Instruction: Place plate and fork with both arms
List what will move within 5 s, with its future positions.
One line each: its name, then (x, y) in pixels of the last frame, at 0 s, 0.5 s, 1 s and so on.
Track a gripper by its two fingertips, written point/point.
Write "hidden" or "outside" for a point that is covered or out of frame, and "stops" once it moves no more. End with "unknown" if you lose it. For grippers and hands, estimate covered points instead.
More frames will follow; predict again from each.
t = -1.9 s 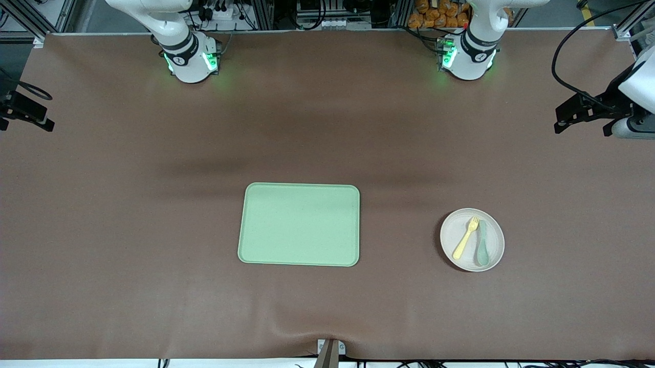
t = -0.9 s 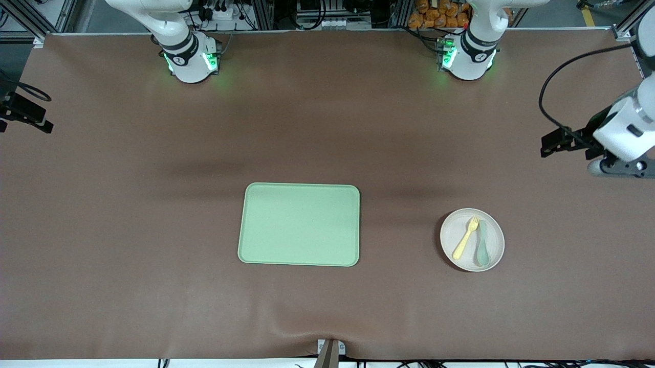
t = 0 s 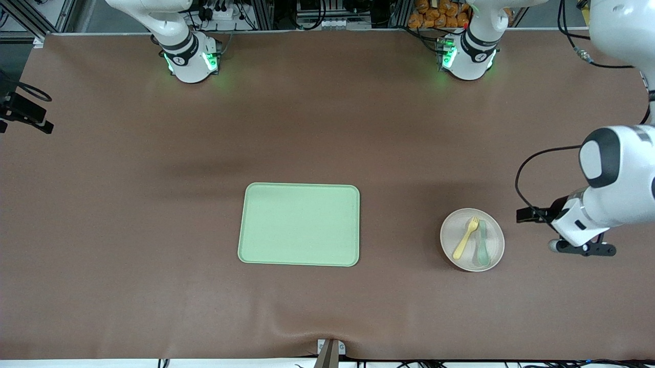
round beige plate: (472, 240) (472, 240) (472, 240) (472, 240) (472, 240) (472, 240) (472, 240) (472, 240) (473, 241) (466, 245) (443, 249)
yellow fork: (466, 237) (466, 237) (466, 237) (466, 237) (466, 237) (466, 237) (466, 237) (466, 237) (466, 239) (460, 243) (437, 247)
grey-green spoon: (482, 243) (482, 243) (482, 243) (482, 243) (482, 243) (482, 243) (482, 243) (482, 243) (484, 246) (478, 249) (456, 251)
robot's left gripper: (519, 219)/(552, 221) (510, 240)/(539, 245) (496, 243)/(520, 249) (492, 243)/(511, 248) (495, 244)/(505, 247) (497, 245)/(503, 247) (498, 245)/(502, 246) (500, 247)/(502, 247) (502, 248)/(503, 249) (498, 251)/(499, 251) (482, 253)/(483, 253)

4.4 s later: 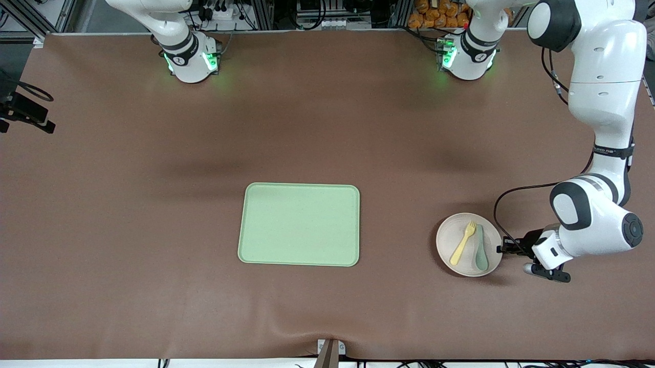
round beige plate: (469, 244) (446, 248) (423, 252) (384, 249) (348, 245) (313, 236) (298, 230) stops
yellow fork: (463, 242) (440, 246) (417, 250) (378, 248) (343, 244) (309, 236) (294, 230) stops
grey-green spoon: (481, 248) (458, 251) (436, 253) (397, 249) (362, 243) (327, 234) (312, 228) stops
robot's left gripper: (499, 250)/(500, 250) (486, 253)/(487, 253) (454, 252)/(455, 252) (417, 246)/(418, 245) (378, 237)/(379, 237) (337, 226)/(338, 225) (327, 222)/(328, 222) (322, 219)/(324, 218) (324, 220)/(327, 219) (322, 231)/(344, 225) (372, 250)/(402, 243)
robot's right gripper: (8, 129)/(52, 129) (8, 129)/(52, 129) (8, 129)/(52, 129) (8, 129)/(51, 129) (7, 128)/(50, 129) (7, 128)/(50, 129) (7, 128)/(50, 129) (15, 133)/(56, 135) (23, 146)/(61, 149) (75, 160)/(109, 157) (140, 166)/(172, 152)

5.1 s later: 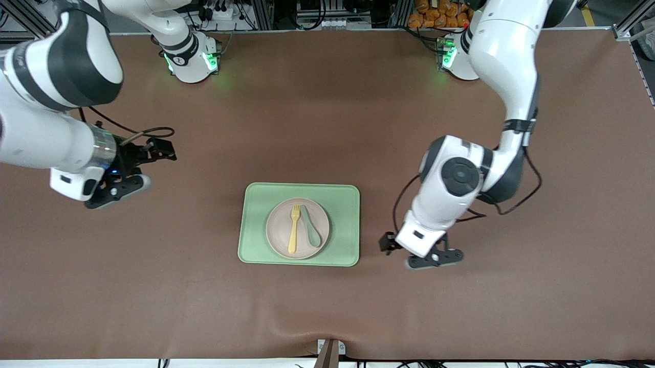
yellow fork: (294, 229) (294, 229) (294, 229) (294, 229) (294, 229) (294, 229) (294, 229) (294, 229) (294, 229) (292, 231) (272, 231)
robot's left gripper: (387, 252)/(418, 247) (452, 260)/(486, 261) (502, 241)/(538, 244) (533, 201)/(572, 205) (522, 154)/(563, 159) (519, 144)/(559, 149) (531, 150)/(573, 154) (553, 150)/(596, 152) stops
robot's right gripper: (142, 171)/(174, 156) (147, 202)/(178, 190) (204, 235)/(233, 222) (243, 237)/(273, 231) (248, 241)/(276, 240) (274, 235)/(293, 235) (281, 232)/(299, 231) (279, 232)/(297, 231) (286, 231)/(295, 231) (289, 232)/(292, 232) (280, 235)/(283, 235)

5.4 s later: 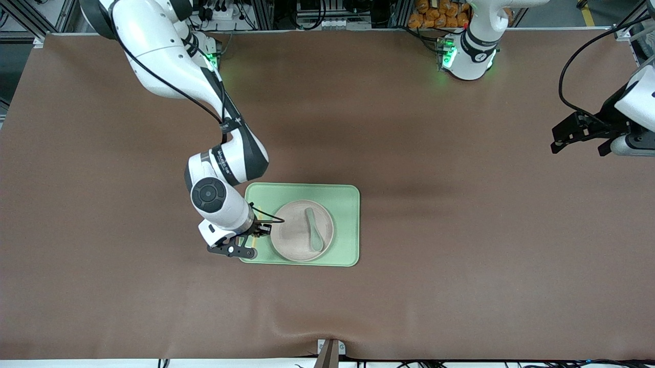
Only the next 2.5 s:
robot's right gripper: (255, 234)/(257, 234) (259, 231)/(261, 231) (257, 230)/(269, 231) (226, 236)/(255, 239) (125, 221)/(158, 224) (59, 163)/(98, 163)

